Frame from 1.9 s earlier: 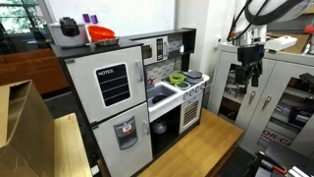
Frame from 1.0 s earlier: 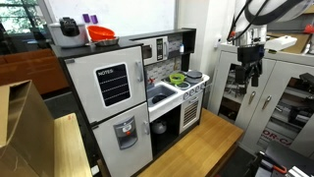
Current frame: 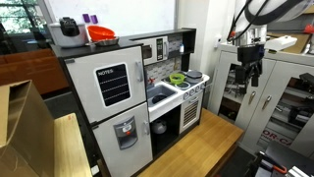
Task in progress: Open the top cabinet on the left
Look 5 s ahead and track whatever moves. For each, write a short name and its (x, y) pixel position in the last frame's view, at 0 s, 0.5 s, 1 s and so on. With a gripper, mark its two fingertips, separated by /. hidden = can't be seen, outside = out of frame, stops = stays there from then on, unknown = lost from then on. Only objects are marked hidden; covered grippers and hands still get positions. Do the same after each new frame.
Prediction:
gripper: (254, 86)/(244, 93) (254, 86)/(244, 93) (254, 86)/(244, 93) (247, 86)/(241, 93) (266, 94)/(268, 101) (276, 82)/(285, 91) (276, 83)/(288, 92) (273, 81)/(285, 91) (241, 67)/(253, 79) (220, 55)/(233, 69) (206, 51)/(220, 64)

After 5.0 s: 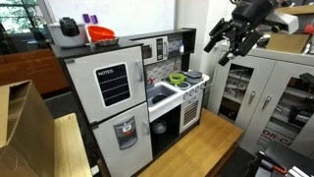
gripper: (206, 51)/(220, 64) (205, 50)/(219, 63) (188, 53)/(194, 64) (172, 52)/(174, 60) (166, 50)/(170, 56) (158, 58)/(165, 62) (156, 59)/(162, 63) (153, 64)/(161, 69) (147, 68)/(155, 74) stops

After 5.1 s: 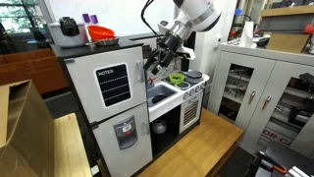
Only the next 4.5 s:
grey cabinet door with notes chalkboard: (111, 83) (112, 84) (114, 88) (115, 88) (115, 88) (115, 88) (115, 91) (115, 91) (115, 91) (112, 98)
gripper: (145, 70)/(154, 75) (147, 72)/(157, 76) (154, 80)/(174, 81) (158, 82)/(178, 82) (164, 72)/(181, 73) (151, 72)/(166, 76) (163, 76)/(190, 74) (159, 73)/(181, 73) (145, 75)/(163, 77) (136, 84)/(166, 84)

